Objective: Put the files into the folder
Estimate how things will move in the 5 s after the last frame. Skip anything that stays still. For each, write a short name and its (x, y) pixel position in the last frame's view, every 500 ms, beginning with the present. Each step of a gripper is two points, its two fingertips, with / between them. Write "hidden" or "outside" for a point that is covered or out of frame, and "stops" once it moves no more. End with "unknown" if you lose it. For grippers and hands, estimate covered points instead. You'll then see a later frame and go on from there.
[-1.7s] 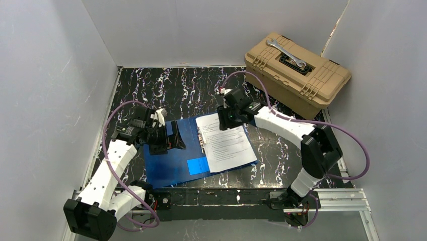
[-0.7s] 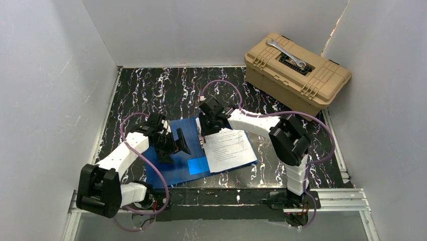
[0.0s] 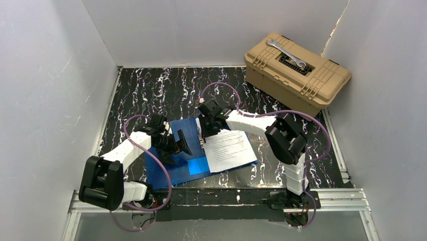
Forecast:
robot's right gripper: (202, 136)/(205, 136) (203, 137)/(204, 137) (203, 138)/(204, 137) (202, 139)/(203, 139) (203, 143)/(205, 143) (203, 146)/(207, 145) (203, 143)/(208, 142) (194, 139)/(198, 138) (196, 145)/(199, 143) (199, 147)/(199, 147) (204, 155)/(204, 155)

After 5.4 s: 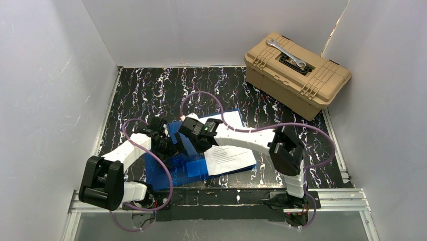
white printed sheets: (225, 142) (225, 142) (225, 142) (225, 143) (230, 149) stops
robot's left gripper: (174, 167)/(189, 156) (174, 167)/(189, 156) (174, 166)/(189, 156) (174, 166)/(189, 156) (175, 166)/(190, 155) (175, 166)/(190, 155) (176, 166)/(190, 154) (176, 166)/(190, 154) (176, 166)/(190, 155) (170, 154)/(186, 145) (159, 152)/(177, 145)
robot's right gripper: (200, 150)/(203, 149) (191, 137)/(195, 135) (195, 142)/(197, 140) (199, 146)/(200, 145) (204, 153)/(204, 153) (207, 158)/(207, 158) (208, 161)/(208, 161) (198, 151)/(199, 150) (196, 142)/(204, 138) (201, 146)/(210, 142) (201, 148)/(209, 145)

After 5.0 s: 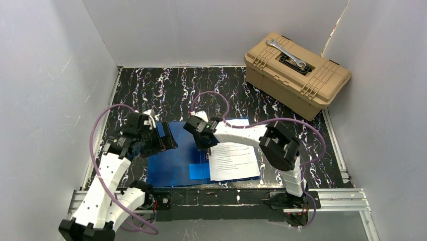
blue folder: (202, 152) (202, 152) (202, 152) (203, 152) (209, 149) (217, 139) (216, 141) (215, 142) (210, 145) (197, 150) (193, 153)
white printed sheets: (231, 150) (231, 150) (231, 150) (232, 145) (240, 141) (251, 132) (248, 136) (245, 141) (237, 146) (215, 153) (208, 157)
robot's left gripper: (159, 152)/(177, 145) (156, 152)/(174, 146) (156, 152)/(174, 146) (156, 152)/(174, 146) (156, 152)/(174, 145) (156, 151)/(174, 144) (169, 151)/(183, 143) (178, 147)/(178, 147) (175, 147)/(175, 147) (165, 147)/(165, 147) (161, 148)/(161, 148)
robot's right gripper: (201, 148)/(209, 145) (202, 148)/(207, 147) (205, 147)/(207, 146) (206, 146)/(206, 146) (213, 142)/(213, 142) (223, 131)/(223, 131) (227, 128)/(227, 128) (227, 133)/(227, 133) (217, 139)/(224, 138) (222, 138)/(238, 135) (224, 151)/(241, 150)

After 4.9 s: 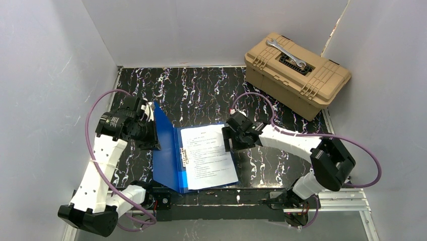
blue folder: (192, 152) (194, 154) (200, 155) (203, 155) (204, 155) (205, 158) (205, 158) (205, 158) (206, 158) stops
robot's left gripper: (161, 148)/(161, 148) (162, 147)/(163, 146) (173, 143)/(187, 138) (192, 143)/(202, 136) (204, 150)/(216, 142) (203, 150)/(219, 145) (180, 144)/(190, 142) (169, 159)/(169, 159) (174, 163)/(174, 163) (178, 163)/(178, 163) (181, 163)/(181, 163)
robot's right gripper: (226, 149)/(242, 147) (221, 156)/(236, 157) (216, 155)/(231, 157) (221, 155)/(237, 157) (237, 144)/(255, 146) (237, 146)/(255, 147) (228, 148)/(245, 148) (220, 151)/(236, 150) (216, 152)/(232, 153) stops

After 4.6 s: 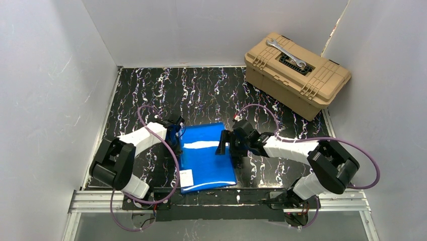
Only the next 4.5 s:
blue folder: (207, 157) (209, 157) (211, 157) (215, 158) (217, 157) (217, 157) (217, 157) (216, 152) (214, 142) (214, 142)
robot's left gripper: (178, 163)/(178, 163) (181, 163)/(181, 163) (180, 164)/(180, 164) (186, 163)/(186, 163) (183, 148)/(183, 148) (168, 147)/(175, 145) (156, 148)/(175, 144) (153, 150)/(173, 145) (152, 151)/(173, 146) (148, 144)/(169, 138)
robot's right gripper: (216, 153)/(231, 155) (219, 153)/(233, 155) (219, 153)/(234, 155) (230, 156)/(248, 156) (232, 156)/(247, 155) (226, 187)/(229, 186) (224, 198)/(224, 198) (217, 182)/(217, 182) (216, 172)/(217, 171) (215, 150)/(235, 144)

